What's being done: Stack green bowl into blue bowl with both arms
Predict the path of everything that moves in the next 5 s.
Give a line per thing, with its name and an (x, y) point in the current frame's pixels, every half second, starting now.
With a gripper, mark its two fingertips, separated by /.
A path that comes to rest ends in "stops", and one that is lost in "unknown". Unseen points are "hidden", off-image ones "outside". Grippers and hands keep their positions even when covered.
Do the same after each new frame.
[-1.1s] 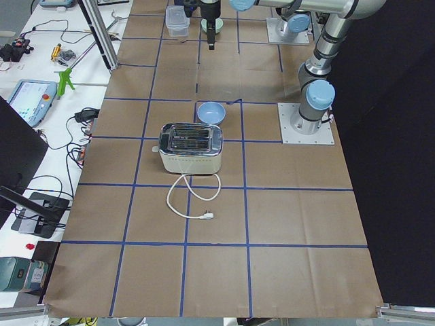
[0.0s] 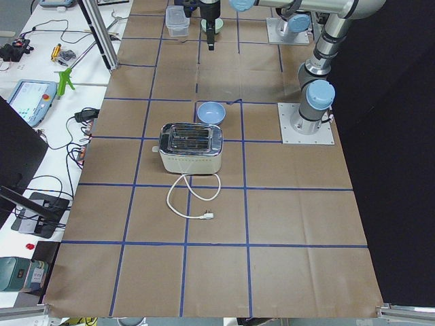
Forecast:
blue bowl: (211, 113) (211, 113) (211, 113) (211, 113) (209, 113) (208, 111) (202, 90) (197, 70) (198, 62) stops
right gripper: (211, 50)/(211, 46) (210, 61)/(210, 57) (209, 85)/(209, 81) (209, 105)/(209, 100) (209, 105)/(209, 101) (208, 103)/(208, 101) (204, 83)/(204, 81) (199, 63)/(199, 60) (198, 55)/(198, 53) (201, 53)/(201, 50) (204, 49)/(204, 46)

